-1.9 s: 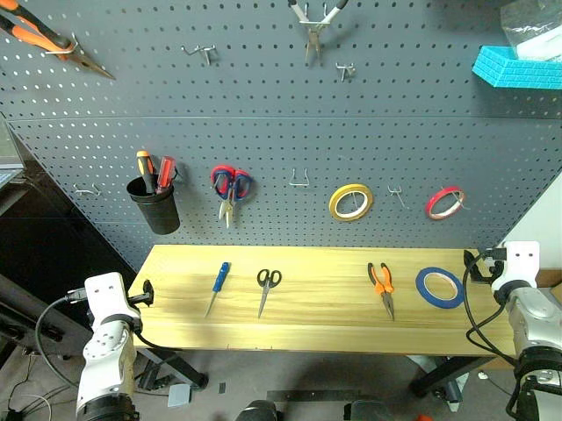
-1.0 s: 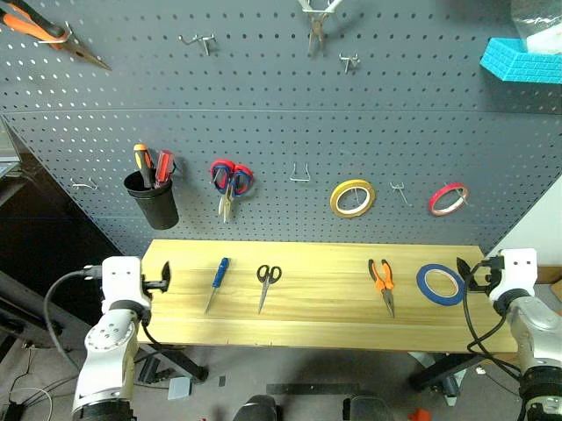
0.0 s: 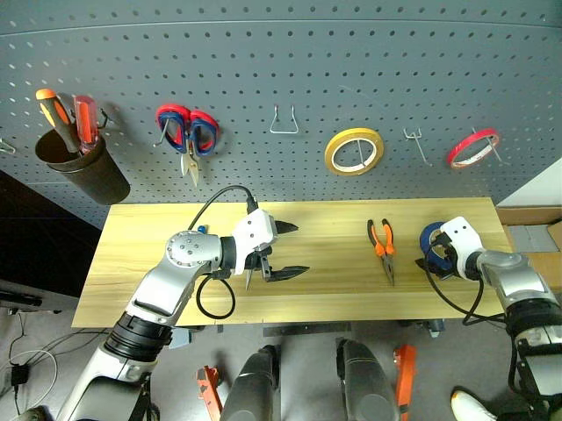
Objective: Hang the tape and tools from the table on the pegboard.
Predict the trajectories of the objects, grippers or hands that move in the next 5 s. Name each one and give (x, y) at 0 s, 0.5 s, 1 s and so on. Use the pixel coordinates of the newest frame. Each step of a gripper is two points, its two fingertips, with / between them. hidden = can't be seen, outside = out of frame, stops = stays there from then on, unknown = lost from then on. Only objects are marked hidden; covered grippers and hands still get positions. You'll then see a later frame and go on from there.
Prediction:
blue tape roll: (442, 245) (442, 229) (442, 213) (436, 181) (415, 165) (394, 149) (389, 153) (386, 153) stops
orange-handled pliers: (383, 248) (381, 247) (379, 246) (377, 245) (376, 245) (375, 245) (372, 244) (369, 243) (368, 241) (371, 246) (334, 171)
black-handled scissors: (251, 257) (250, 256) (249, 256) (248, 255) (246, 255) (245, 255) (242, 254) stops
blue screwdriver: (195, 253) (193, 253) (192, 252) (191, 252) (189, 253) (187, 253) (184, 254) stops
left gripper: (299, 228)/(310, 268) (302, 220)/(314, 261) (306, 212)/(318, 254) (309, 201)/(323, 242) (302, 199)/(318, 239) (295, 196)/(313, 235) (274, 219)/(284, 256) (273, 223)/(283, 260) (273, 225)/(284, 261) (263, 225)/(278, 259) (227, 203)/(255, 230)
right gripper: (416, 261)/(441, 240) (416, 248)/(435, 232) (416, 235)/(430, 225) (405, 209)/(416, 200) (389, 217)/(409, 202) (373, 225)/(401, 204) (357, 246)/(397, 238) (353, 240)/(383, 239) (355, 237)/(377, 236) (361, 239)/(378, 239) (321, 172)/(343, 168)

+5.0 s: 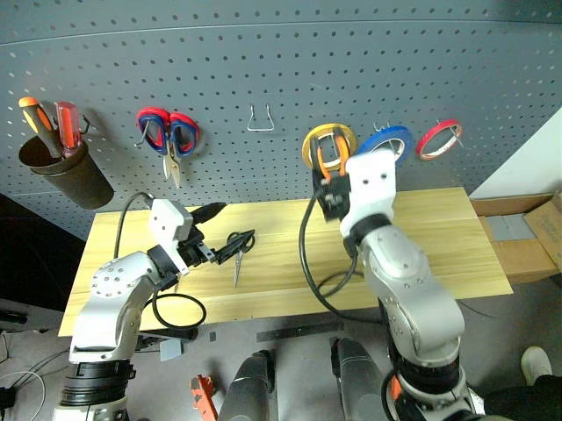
blue tape roll: (385, 150) (387, 153) (388, 153) (393, 156) (397, 157) (399, 159) (399, 159) (397, 158) (392, 160) stops
orange-handled pliers: (334, 171) (298, 88) (264, 72) (263, 56) (270, 82) (281, 96) (284, 107) (282, 111) (277, 113) stops
black-handled scissors: (239, 253) (240, 253) (242, 253) (244, 253) (247, 252) (249, 251) (250, 249) (248, 250) (246, 252) stops
blue screwdriver: (181, 256) (183, 256) (185, 254) (187, 253) (191, 251) (194, 249) (196, 248) (193, 248) (192, 251) stops
left gripper: (227, 203)/(255, 230) (195, 191)/(227, 214) (176, 173)/(213, 191) (174, 154)/(214, 174) (181, 147)/(221, 167) (177, 145)/(219, 164) (174, 145)/(217, 164) (176, 146)/(218, 164) (188, 203)/(225, 212) (217, 247)/(249, 251) (232, 259)/(254, 261)
right gripper: (321, 172)/(343, 168) (278, 83)/(307, 80) (243, 68)/(274, 60) (241, 53)/(278, 41) (250, 77)/(291, 64) (261, 88)/(301, 78) (260, 94)/(308, 84) (259, 58)/(320, 49) (249, 172)/(294, 139) (261, 244)/(290, 208) (272, 269)/(295, 235)

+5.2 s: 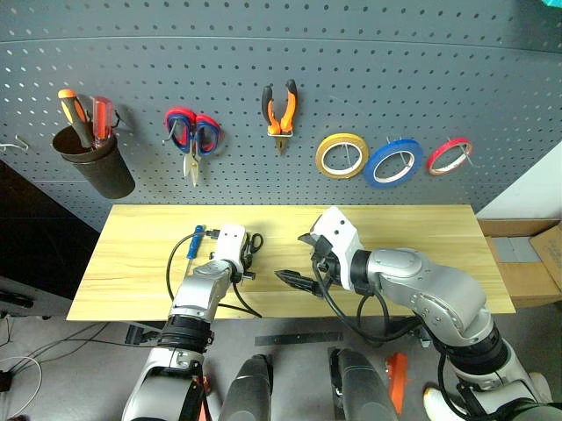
orange-handled pliers: (280, 116) (276, 115) (278, 115) (281, 115) (281, 115) (282, 115) (281, 115) (276, 115) (272, 115) (267, 116) (275, 118)
black-handled scissors: (248, 254) (240, 253) (207, 213) (187, 180) (176, 155) (187, 157) (184, 153) (180, 151) (177, 152) (172, 153) (181, 153)
blue screwdriver: (192, 253) (190, 254) (191, 253) (192, 253) (192, 253) (192, 253) (192, 253) (189, 254) (185, 256) (170, 249) (118, 187)
left gripper: (234, 257)/(250, 258) (232, 257)/(240, 258) (201, 219)/(210, 220) (182, 188)/(192, 189) (173, 164)/(183, 166) (178, 171)/(195, 173) (166, 200)/(197, 200) (163, 242)/(196, 240) (172, 246)/(192, 247) (164, 242)/(176, 243) (114, 189)/(125, 189)
right gripper: (274, 272)/(298, 239) (280, 260)/(304, 226) (284, 255)/(300, 207) (290, 240)/(309, 195) (294, 228)/(315, 184) (289, 221)/(311, 177) (280, 217)/(305, 174) (269, 228)/(296, 192) (253, 234)/(280, 199) (248, 230)/(273, 189) (251, 231)/(269, 181)

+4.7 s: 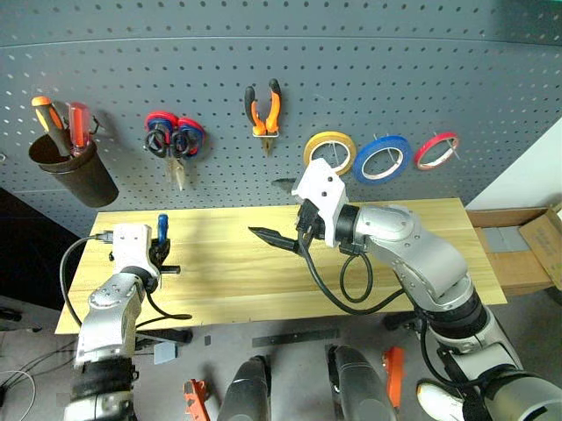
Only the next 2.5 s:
blue tape roll: (382, 160) (394, 168) (391, 168) (385, 167) (391, 168) (376, 175)
orange-handled pliers: (264, 116) (282, 120) (280, 122) (274, 122) (280, 123) (270, 135)
black-handled scissors: (169, 153) (188, 153) (184, 154) (178, 155) (188, 153) (184, 165)
blue screwdriver: (162, 244) (89, 149) (26, 57) (63, 114) (69, 132) (77, 162)
left gripper: (156, 239)/(168, 239) (85, 156)/(97, 155) (15, 55)/(35, 53) (31, 85)/(67, 85) (3, 21)/(83, 31) (136, 149)/(193, 152)
right gripper: (248, 227)/(271, 182) (253, 234)/(268, 181) (249, 220)/(267, 168) (245, 216)/(265, 163) (256, 203)/(277, 151) (308, 229)/(335, 195)

